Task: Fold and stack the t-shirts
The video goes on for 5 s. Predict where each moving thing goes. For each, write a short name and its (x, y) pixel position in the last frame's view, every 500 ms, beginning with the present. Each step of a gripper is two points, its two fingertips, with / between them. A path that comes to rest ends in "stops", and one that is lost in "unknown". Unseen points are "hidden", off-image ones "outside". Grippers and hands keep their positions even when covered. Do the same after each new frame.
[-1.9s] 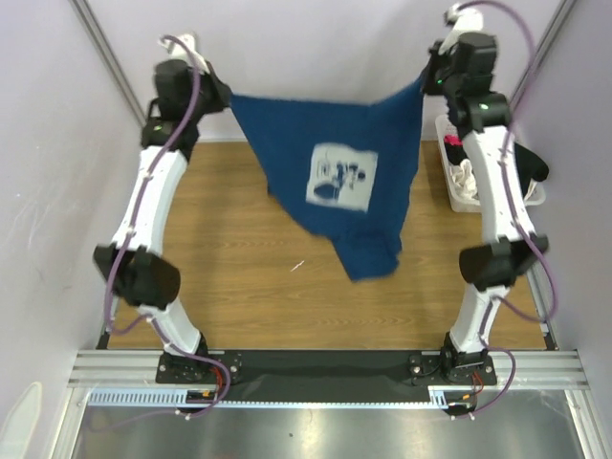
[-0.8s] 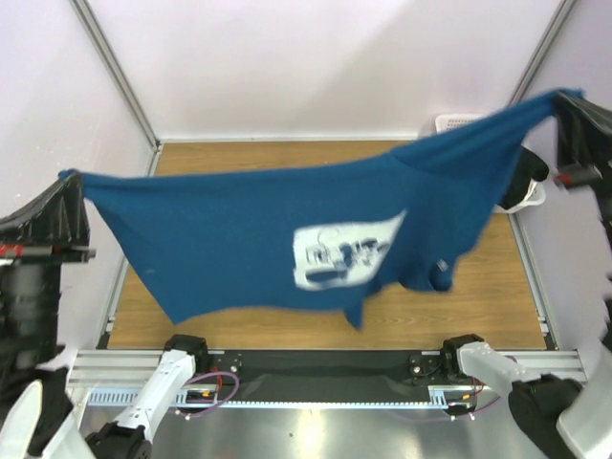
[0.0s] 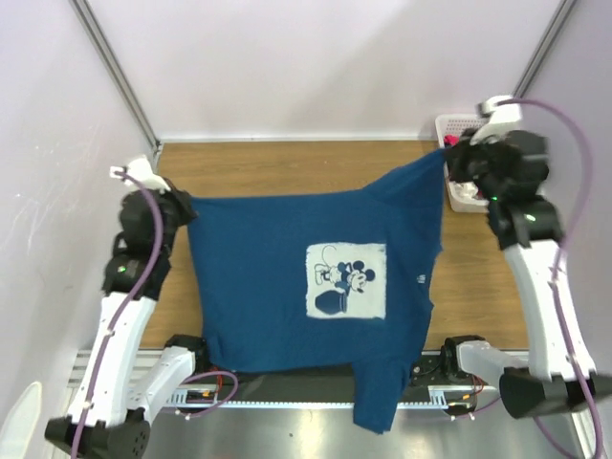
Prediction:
blue t-shirt with white cartoon print: (320, 277) (319, 262) (315, 252) (315, 244) (315, 245) (315, 247) (315, 253) (315, 258) stops
robot's left gripper: (185, 193)/(185, 193) (214, 184)/(214, 184) (216, 157)/(216, 157) (216, 159)/(216, 159) (215, 165)/(215, 165) (210, 174)/(210, 174) (209, 185)/(209, 185) (208, 196)/(208, 196) (210, 213)/(210, 213) (193, 213)/(221, 215) (205, 193)/(232, 189)
robot's right gripper: (444, 150)/(444, 150) (405, 160)/(405, 160) (393, 137)/(393, 137) (388, 134)/(388, 134) (392, 143)/(392, 143) (398, 153)/(398, 153) (407, 173)/(407, 173) (404, 209)/(404, 209) (400, 218)/(400, 218) (383, 220)/(411, 218) (376, 214)/(400, 221)

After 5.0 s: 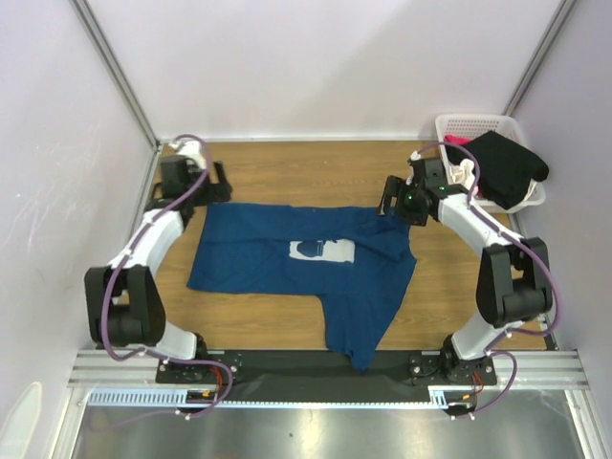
robot's left gripper: (205, 193)/(232, 189) (257, 205)/(282, 204) (271, 213)/(296, 214) (271, 214)/(296, 215) (270, 215)/(296, 217) (268, 216)/(295, 217) (265, 212)/(293, 214) (262, 211)/(290, 213) (257, 220)/(286, 221) (253, 225)/(282, 226) (257, 233)/(286, 230)
robot's right gripper: (376, 214)/(400, 221) (376, 226)/(393, 230) (376, 237)/(387, 239) (372, 225)/(389, 227) (367, 215)/(381, 217) (371, 223)/(381, 224) (376, 225)/(376, 225) (366, 227)/(366, 227) (342, 260)/(347, 260) (352, 241)/(377, 245) (382, 255)/(398, 260)

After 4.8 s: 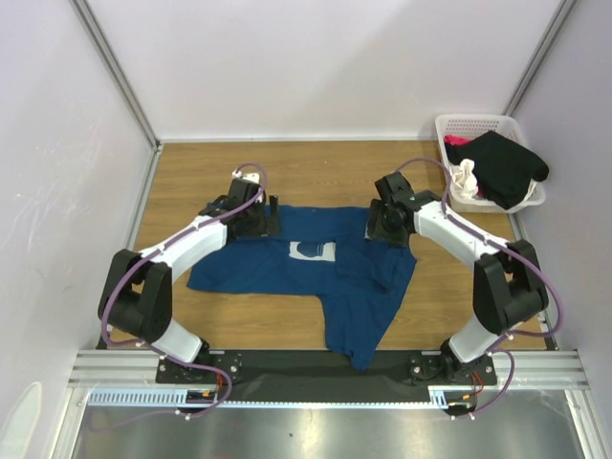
robot's left gripper: (248, 231)/(277, 229) (297, 239)/(323, 239) (330, 256)/(351, 254) (332, 260)/(349, 257) (337, 265)/(348, 263) (340, 267)/(345, 266) (337, 267)/(337, 267) (333, 267)/(335, 267) (317, 245)/(344, 244) (259, 216)/(289, 208) (230, 214)/(259, 204)
robot's right gripper: (369, 240)/(389, 245) (392, 268)/(406, 275) (391, 261)/(397, 264) (398, 261)/(398, 261) (399, 261)/(399, 261) (398, 260)/(398, 260) (399, 261)/(399, 261) (398, 261)/(399, 262) (386, 242)/(392, 244) (368, 268)/(373, 269) (367, 243)/(376, 244)

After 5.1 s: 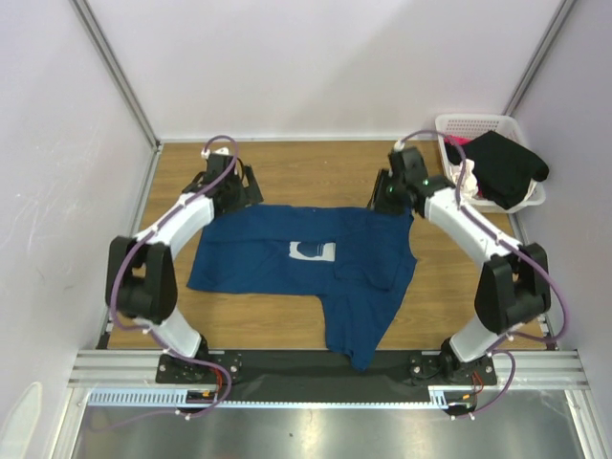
blue t-shirt with white cartoon print: (315, 262) (315, 262) (317, 254) (321, 236) (323, 220) stops
robot's left gripper: (230, 209)/(258, 199) (234, 215)/(262, 206) (234, 223)/(261, 216) (240, 204)/(267, 199) (241, 191)/(268, 186) (219, 142)/(249, 135) (190, 236)/(214, 219) (190, 239)/(205, 229) (200, 238)/(220, 233) (189, 257)/(212, 253) (191, 244)/(213, 234)
robot's right gripper: (368, 209)/(377, 211) (373, 220)/(388, 225) (364, 208)/(390, 217) (365, 190)/(391, 197) (364, 173)/(389, 179) (373, 129)/(403, 136) (388, 228)/(416, 240) (395, 232)/(421, 245) stops

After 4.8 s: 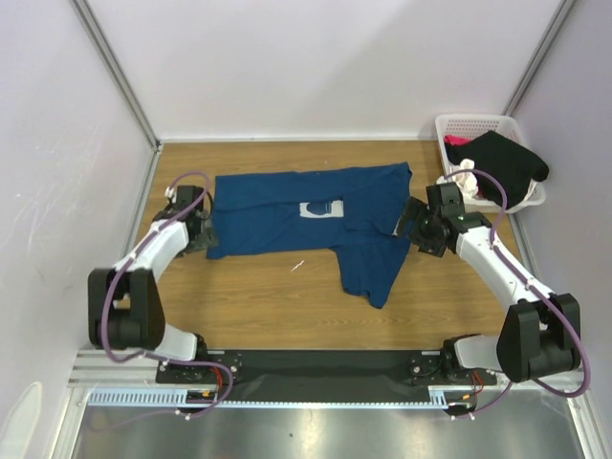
blue t-shirt with white cartoon print: (322, 219) (322, 219) (322, 219) (322, 219) (322, 219) (322, 219) (322, 220) (324, 224) (322, 220) (319, 212) (317, 204)
robot's left gripper: (183, 254)/(207, 247) (207, 262)/(223, 249) (211, 259)/(221, 247) (215, 251)/(215, 251) (215, 251)/(215, 251) (214, 251)/(214, 251) (211, 252)/(211, 252) (208, 251)/(208, 251) (205, 250)/(205, 250) (203, 232)/(203, 232) (203, 210)/(203, 210)
robot's right gripper: (393, 235)/(419, 248) (392, 234)/(418, 247) (394, 239)/(418, 251) (396, 261)/(419, 274) (386, 278)/(404, 288) (385, 281)/(395, 286) (390, 282)/(390, 282) (399, 282)/(399, 282) (404, 257)/(404, 257) (409, 228)/(409, 228) (414, 203)/(414, 203)

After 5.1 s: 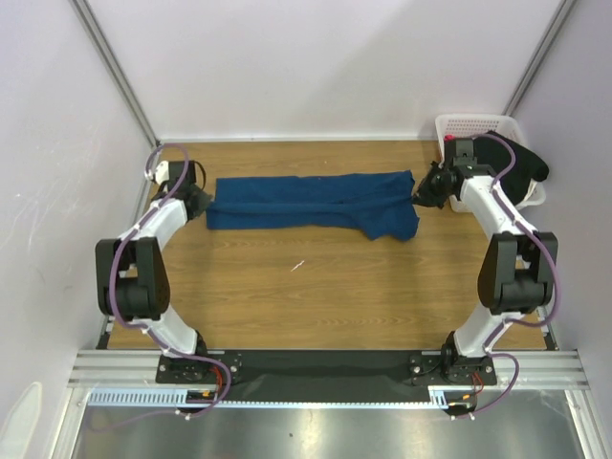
robot's left gripper: (203, 205)/(203, 205) (207, 197)/(207, 197) (208, 198)/(208, 198) (209, 197)/(209, 197) (212, 194)/(212, 194) (199, 191)/(218, 177) (221, 150)/(252, 144) (228, 186)/(259, 182) (227, 185)/(258, 181) (233, 185)/(263, 188) (243, 180)/(270, 189)
robot's right gripper: (412, 201)/(412, 201) (407, 185)/(407, 185) (405, 186)/(405, 186) (402, 176)/(402, 176) (400, 180)/(400, 180) (394, 159)/(412, 168) (366, 182)/(391, 194) (368, 197)/(383, 208) (372, 201)/(387, 211) (376, 182)/(396, 192) (365, 174)/(390, 186)

